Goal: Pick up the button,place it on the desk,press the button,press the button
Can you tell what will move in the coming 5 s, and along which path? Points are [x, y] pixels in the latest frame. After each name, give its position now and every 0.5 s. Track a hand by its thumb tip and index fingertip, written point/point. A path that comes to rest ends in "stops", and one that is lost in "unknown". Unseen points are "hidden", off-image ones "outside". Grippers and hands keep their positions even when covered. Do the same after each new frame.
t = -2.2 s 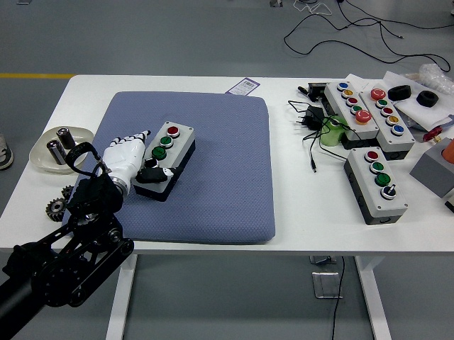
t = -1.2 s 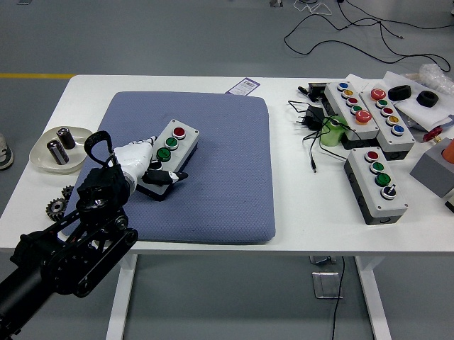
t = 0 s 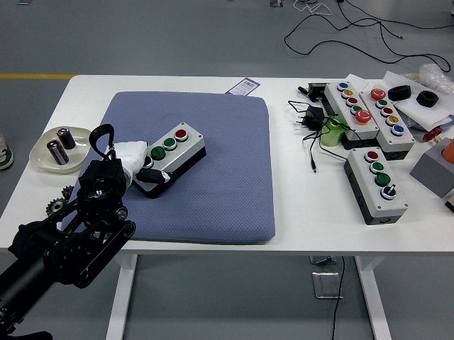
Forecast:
grey push-button box: [169, 160] [162, 155] [171, 154] [195, 157] [204, 168] [199, 172] [194, 175] stops
white and black robot hand: [175, 176]/[148, 146] [167, 168]/[140, 142] [173, 169]/[150, 137] [191, 174]/[178, 135] [196, 183]/[193, 142] [192, 187]/[190, 147] [186, 188]/[185, 147] [188, 178]/[192, 130] [213, 151]/[205, 110] [222, 162]/[209, 147] [219, 166]/[204, 155]

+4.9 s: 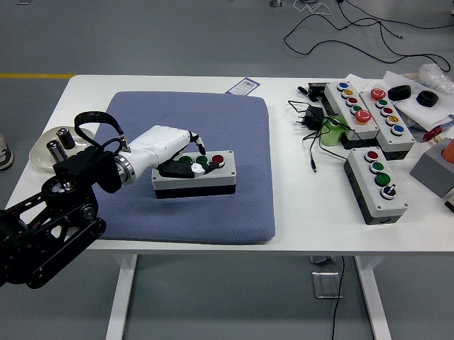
white and black robot hand: [219, 165]/[204, 154] [221, 172]/[206, 160] [219, 174]/[204, 160] [234, 164]/[219, 153] [233, 172]/[219, 159] [226, 168]/[214, 155] [200, 126]/[189, 121] [146, 83]/[143, 85] [110, 83]/[129, 90] [116, 83]/[134, 89] [114, 85]/[130, 90]

